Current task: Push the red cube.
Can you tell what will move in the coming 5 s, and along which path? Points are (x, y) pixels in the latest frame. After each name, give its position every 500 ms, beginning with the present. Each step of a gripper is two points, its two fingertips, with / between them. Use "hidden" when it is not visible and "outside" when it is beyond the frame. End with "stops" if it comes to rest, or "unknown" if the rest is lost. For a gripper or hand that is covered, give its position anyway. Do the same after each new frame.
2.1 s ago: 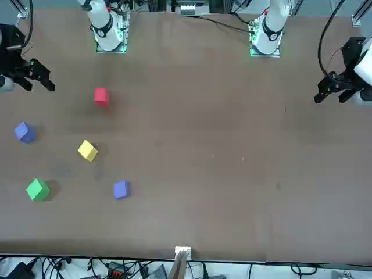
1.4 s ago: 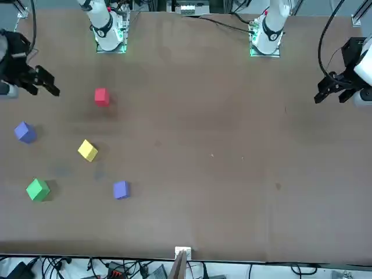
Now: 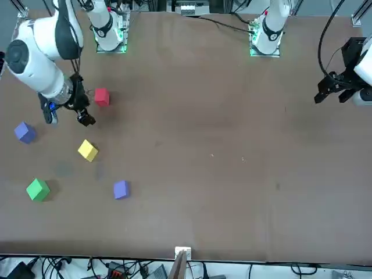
left gripper: (94, 123)/(86, 124) (102, 121)/(94, 123) (110, 118)/(102, 119) (114, 113)/(107, 114) (116, 110)/(109, 111) (117, 108)/(109, 110) (117, 108)/(108, 110) (115, 107)/(106, 109) (111, 106)/(102, 109) (106, 105)/(98, 109) (101, 105)/(92, 109)

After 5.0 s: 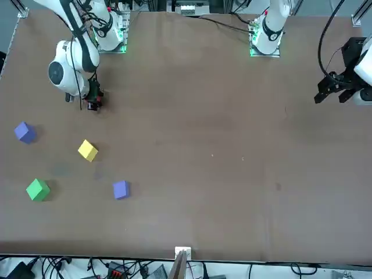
red cube: (96, 98) (91, 98) (84, 96) (76, 93) (69, 91) (62, 91) (55, 91) (49, 91) (45, 90) stops
left gripper: (101, 105)/(92, 109) (96, 105)/(87, 109) (89, 103)/(78, 107) (81, 100)/(71, 104) (73, 96)/(63, 101) (67, 97)/(57, 101) (61, 97)/(50, 102) (55, 98)/(44, 103) (51, 97)/(41, 102) stops

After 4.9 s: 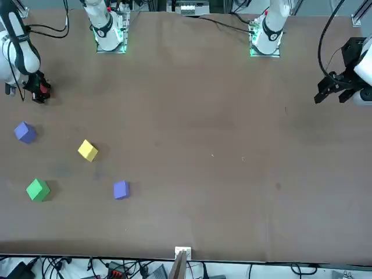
left gripper: (49, 96)/(40, 102) (51, 99)/(41, 104) (52, 101)/(42, 106) (55, 111)/(46, 116) (57, 119)/(48, 123) (55, 122)/(47, 124) (52, 125)/(45, 124) (53, 126)/(42, 123) (61, 120)/(37, 116) (61, 110)/(37, 109) (59, 100)/(36, 100)

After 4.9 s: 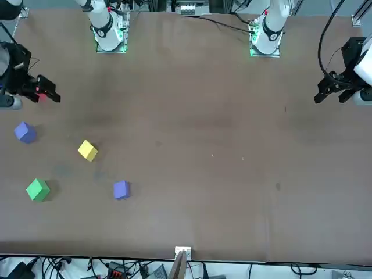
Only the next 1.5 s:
left gripper: (59, 101)/(37, 101) (58, 95)/(35, 96) (56, 92)/(33, 93) (55, 91)/(32, 92)

